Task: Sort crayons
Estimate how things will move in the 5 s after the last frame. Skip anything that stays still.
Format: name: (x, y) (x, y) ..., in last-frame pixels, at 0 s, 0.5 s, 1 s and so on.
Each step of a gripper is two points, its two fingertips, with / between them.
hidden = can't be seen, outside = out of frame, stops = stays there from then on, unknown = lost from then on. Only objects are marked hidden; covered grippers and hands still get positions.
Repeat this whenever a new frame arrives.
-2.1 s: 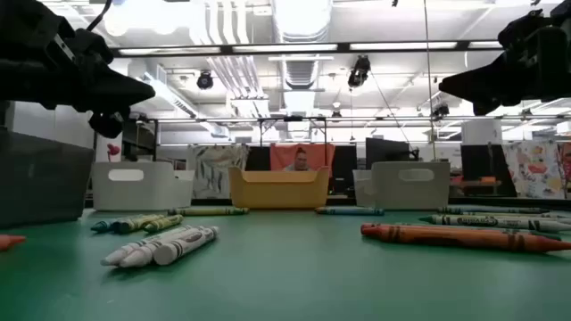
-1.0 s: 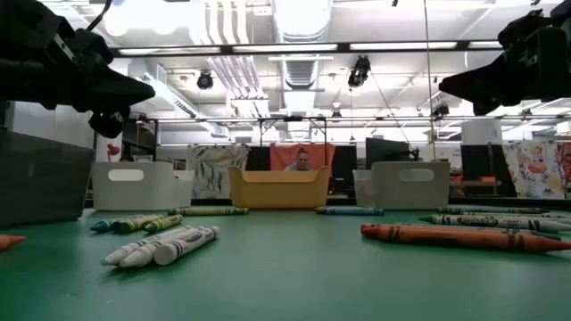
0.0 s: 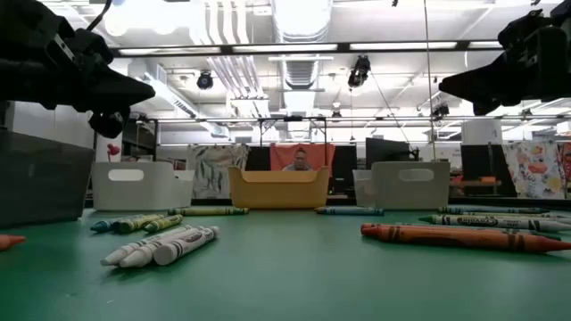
robot's left gripper: (153, 94)/(153, 94) (153, 95)/(153, 95) (153, 95)/(153, 95) (153, 95)/(153, 95) (156, 82)/(156, 82) (157, 55)/(157, 55) (161, 47)/(161, 47) (172, 37)/(172, 37) (222, 50)/(222, 50) stops
robot's right gripper: (441, 101)/(438, 103) (441, 101)/(438, 103) (441, 101)/(438, 103) (441, 101)/(438, 103) (441, 101)/(438, 103) (441, 102)/(438, 101) (432, 64)/(431, 71) (422, 99)/(424, 105) (440, 108)/(443, 115) (491, 146)/(495, 151) (473, 158)/(477, 163)

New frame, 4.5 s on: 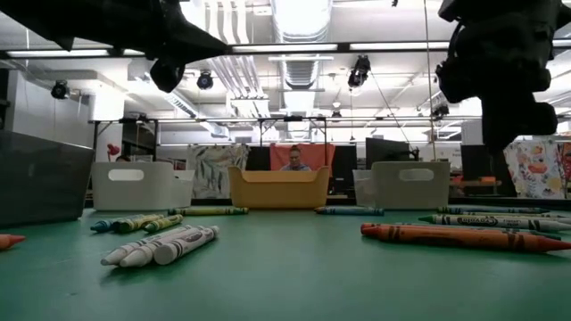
yellow crayon: (507, 216) (507, 216) (507, 216) (507, 216) (507, 216) (507, 216) (508, 216) (505, 214) (470, 195) (356, 130) (274, 113)
robot's left gripper: (223, 51)/(223, 51) (223, 52)/(223, 52) (225, 45)/(225, 45) (226, 39)/(226, 39) (226, 41)/(226, 41) (226, 39)/(226, 39) (226, 38)/(226, 38) (227, 30)/(227, 30) (226, 18)/(226, 18) outside outside
robot's right gripper: (491, 146)/(495, 151) (473, 158)/(477, 163) (481, 164)/(484, 167) (490, 173)/(490, 173) (482, 195)/(482, 192) (475, 220)/(476, 217) (471, 226)/(472, 224) (469, 226)/(469, 226) (441, 188)/(441, 188) (314, 99)/(314, 99) (262, 96)/(262, 96)

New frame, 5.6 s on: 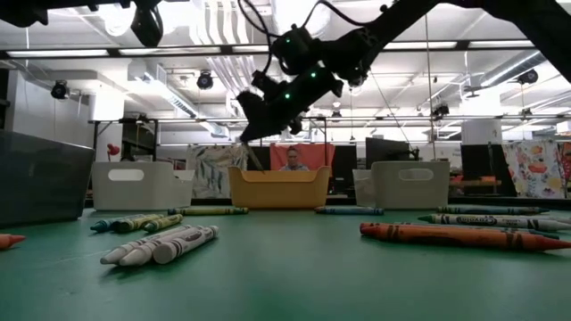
robot's left gripper: outside outside outside outside (218, 65)/(218, 65) (190, 119)/(190, 119) (193, 136)/(193, 136) (217, 131)/(217, 131) (223, 139)/(223, 139) (212, 150)/(211, 151) (215, 153)/(214, 153)
robot's right gripper: (245, 139)/(246, 139) (271, 159)/(271, 159) (269, 162)/(272, 161) (283, 107)/(285, 109) (346, 58)/(346, 63) (376, 31)/(374, 38) (391, 39)/(390, 45) (366, 60)/(364, 65) (351, 45)/(350, 50) (359, 54)/(358, 60) (366, 70)/(365, 75)

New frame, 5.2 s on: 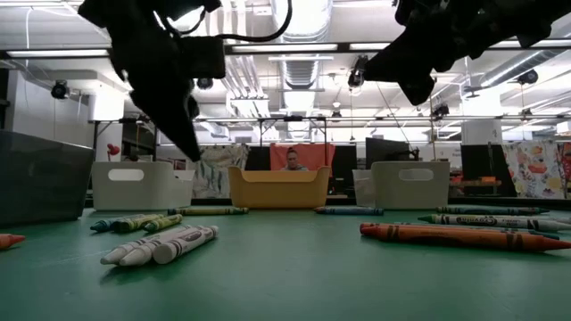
red-orange crayon: (7, 241) (7, 241) (7, 241) (7, 241) (7, 241) (7, 241) (9, 241) (13, 242) (18, 242) (20, 182) (21, 81)
robot's left gripper: (191, 159)/(188, 155) (141, 78)/(153, 51) (140, 13)/outside outside/(14, 69) outside outside outside outside outside (27, 76)/(27, 76) (21, 53)/(21, 53)
robot's right gripper: (366, 70)/(365, 76) (364, 70)/(363, 75) (367, 77)/(366, 81) (367, 77)/(366, 81) (368, 78)/(367, 82) (371, 84)/(370, 88) (373, 87)/(371, 90) (373, 88)/(372, 91) (373, 88)/(372, 91) (373, 87)/(371, 91) (369, 79)/(368, 83)

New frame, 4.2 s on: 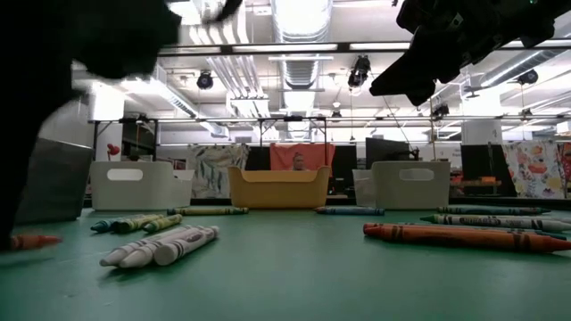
red-orange crayon: (20, 243) (21, 141) (21, 61) hidden hidden hidden hidden hidden hidden hidden hidden
robot's left gripper: outside (48, 47)/(48, 47) (5, 77)/(5, 77) outside outside (11, 129)/(14, 130) (147, 10)/(147, 10) (184, 36)/(184, 36) (222, 68)/(222, 68) (225, 61)/(225, 61) (225, 62)/(225, 62)
robot's right gripper: (373, 88)/(372, 91) (372, 85)/(370, 89) (365, 68)/(363, 73) (360, 58)/(359, 62) (359, 58)/(358, 62) (359, 57)/(358, 63) (361, 67)/(362, 73) (399, 126)/(401, 127) (472, 155)/(470, 157) outside outside

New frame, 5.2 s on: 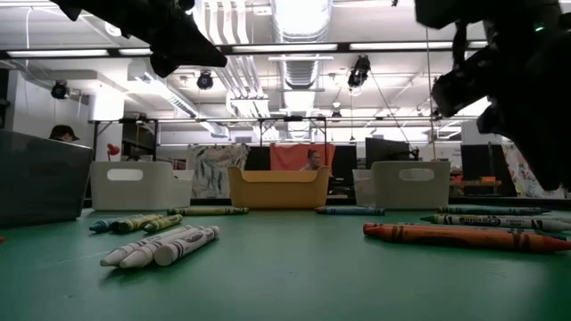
blue crayon: (544, 219) (544, 219) (544, 219) (544, 219) (523, 158) (410, 114) (389, 130) (395, 157) hidden hidden hidden
green crayon: (471, 219) (471, 219) (471, 219) (471, 219) (459, 215) (446, 212) (442, 211) stops
robot's right gripper: outside/(560, 188) (568, 213)/(546, 210) outside/(565, 231) outside (554, 160)/(554, 160) (415, 106)/(415, 106) (369, 126)/(369, 126) (401, 156)/(401, 156) (393, 184)/(393, 184) (390, 192)/(392, 192) (378, 162)/(381, 162)

